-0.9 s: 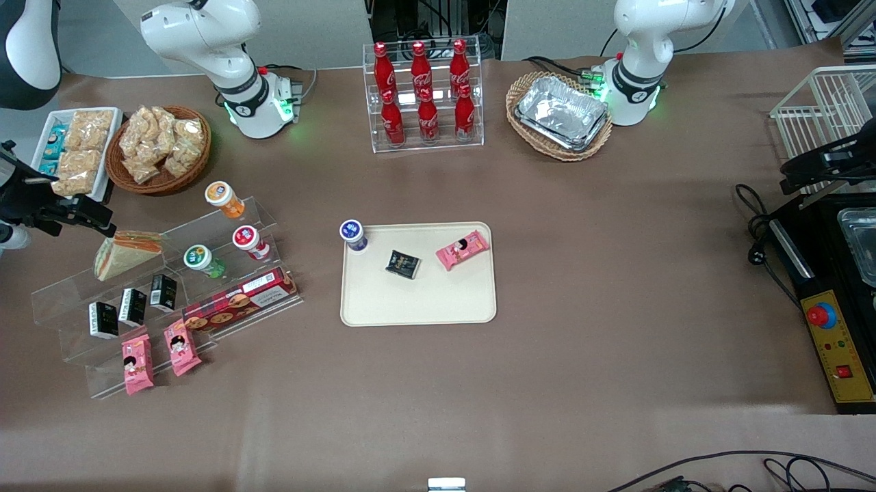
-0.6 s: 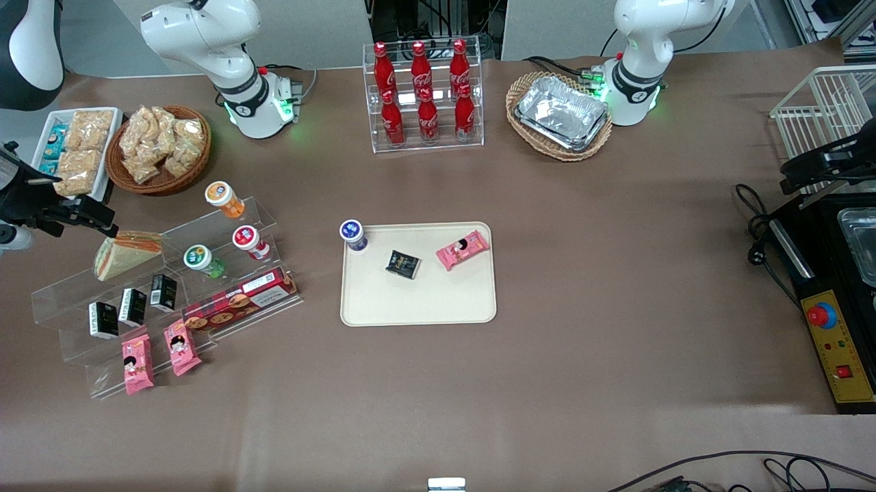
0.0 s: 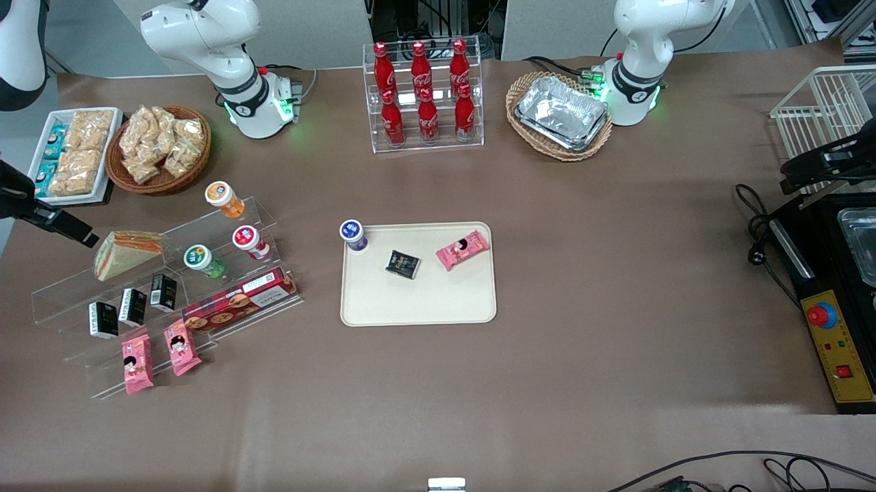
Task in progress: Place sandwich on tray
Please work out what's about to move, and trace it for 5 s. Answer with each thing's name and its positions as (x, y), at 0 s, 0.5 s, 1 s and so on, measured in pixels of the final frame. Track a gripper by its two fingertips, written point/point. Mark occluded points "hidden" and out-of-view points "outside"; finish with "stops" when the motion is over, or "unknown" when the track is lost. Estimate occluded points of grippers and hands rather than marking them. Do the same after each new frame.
wrapped triangular sandwich: (126, 253) (126, 253) (126, 253) (126, 253) (126, 253) (126, 252) (126, 249) (126, 246) (235, 255) (355, 266) (403, 295)
gripper: (54, 225)/(94, 242) (62, 214)/(81, 249) (78, 219)/(91, 257) (106, 223)/(115, 260) (119, 227)/(127, 261) (123, 239)/(129, 260) (104, 241)/(107, 254) (115, 230)/(120, 245) (250, 226)/(253, 241) (366, 252)/(368, 266) (412, 288)/(413, 295)

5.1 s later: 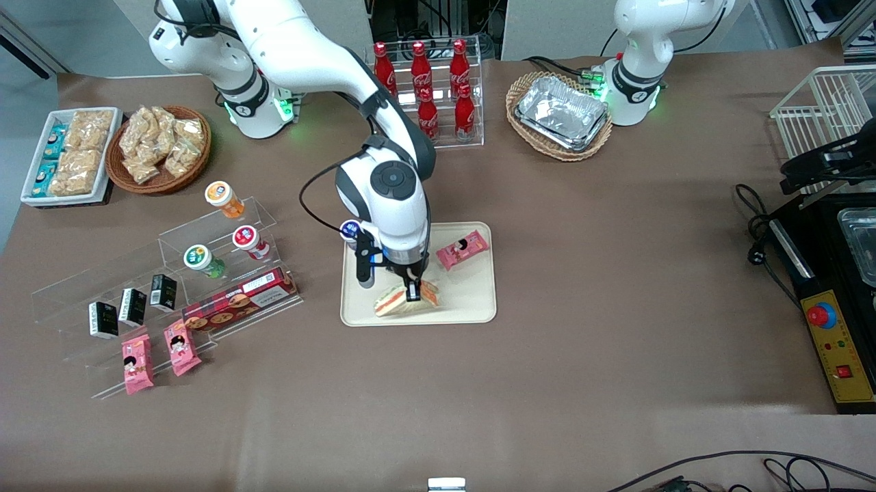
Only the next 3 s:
gripper: (415, 290)/(415, 297) (420, 301)/(420, 309) (420, 300)/(420, 309) (419, 287)/(422, 319) (405, 261)/(414, 298) (280, 262)/(307, 294) (156, 270)/(193, 286)

